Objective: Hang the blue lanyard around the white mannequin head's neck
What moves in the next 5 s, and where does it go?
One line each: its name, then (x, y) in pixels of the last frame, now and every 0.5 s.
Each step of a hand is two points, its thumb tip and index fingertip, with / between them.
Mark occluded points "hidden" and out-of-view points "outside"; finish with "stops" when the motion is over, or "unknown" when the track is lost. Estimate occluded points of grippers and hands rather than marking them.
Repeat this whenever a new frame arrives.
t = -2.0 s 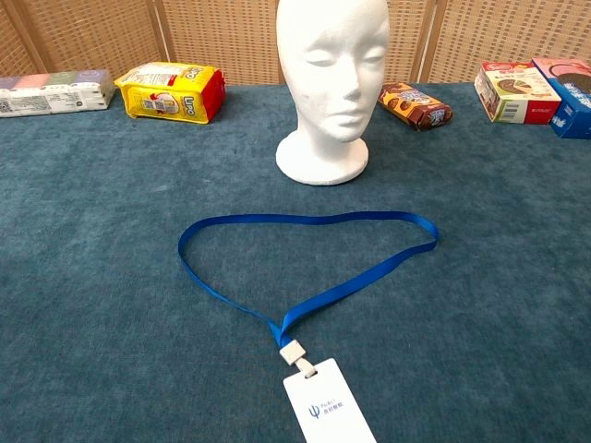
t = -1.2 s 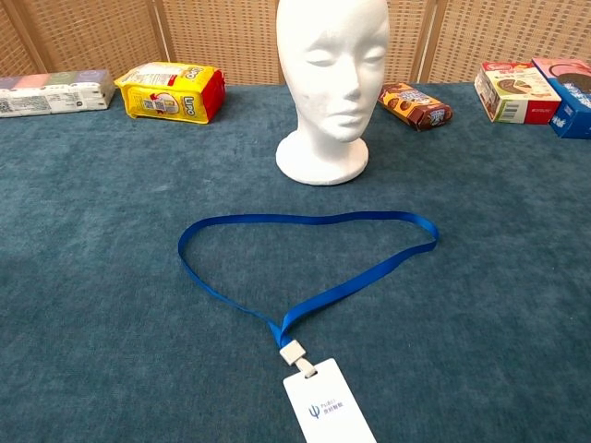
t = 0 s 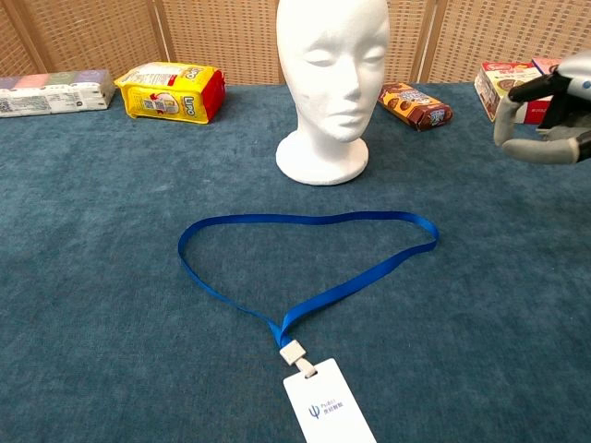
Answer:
right robot hand: (506, 147)/(501, 142) (472, 196)/(471, 174) (477, 206)/(463, 185) (472, 219)/(453, 200) (463, 235)/(443, 218) (459, 243)/(439, 227) (455, 245)/(438, 231) (447, 244)/(432, 231) (439, 246)/(424, 233) (436, 249)/(422, 236) (431, 246)/(421, 237)

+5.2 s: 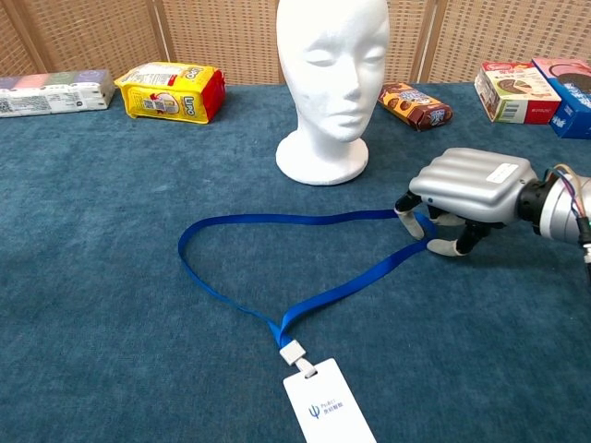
left robot hand: outside outside outside (0, 192)/(9, 150) (49, 226)/(96, 185) (99, 243)/(130, 217) (135, 250)/(154, 233) (159, 256)/(177, 240) (171, 261)/(188, 246) (177, 263)/(191, 253) (182, 265)/(193, 258)

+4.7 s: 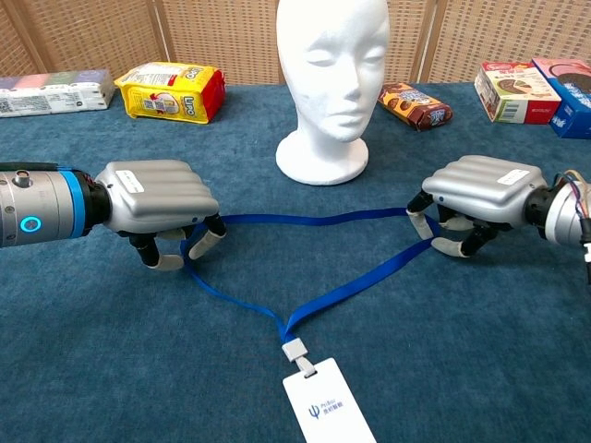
blue lanyard with badge: (315, 321) (316, 321) (316, 321) (311, 317) (300, 302) (288, 202) (288, 111) (278, 82) (266, 58) (253, 43) (242, 42)
left robot hand: (181, 263)/(192, 257) (184, 267)/(194, 258) (185, 264)/(189, 258) (175, 246)/(178, 239) (165, 200)/(170, 194) (158, 125)/(162, 116) (145, 24)/(149, 16) outside outside outside outside
right robot hand: (433, 243)/(429, 237) (436, 242)/(431, 236) (436, 239)/(431, 234) (431, 228)/(427, 223) (428, 191)/(421, 186) (442, 107)/(436, 99) (464, 0)/(457, 0) outside outside outside outside

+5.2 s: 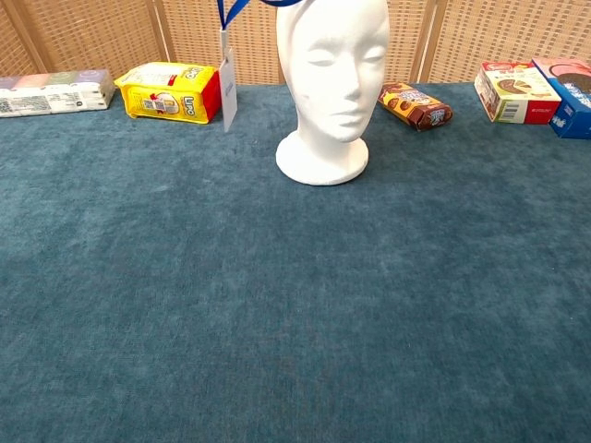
blue lanyard with badge: (236, 44) (224, 39) (226, 44) (231, 37) (233, 39) (242, 45) (255, 48) (266, 53) (284, 63) (295, 66) (302, 69)

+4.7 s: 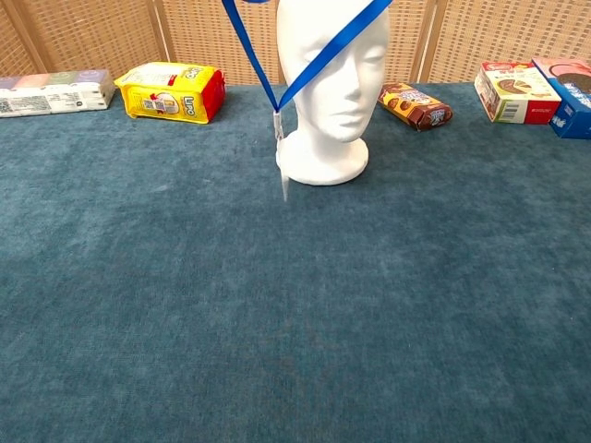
blue lanyard with badge: (299, 67) (305, 70) (318, 91) (330, 111) (333, 122) (329, 120) (328, 121) (330, 124) (334, 142) (324, 166) (314, 174)

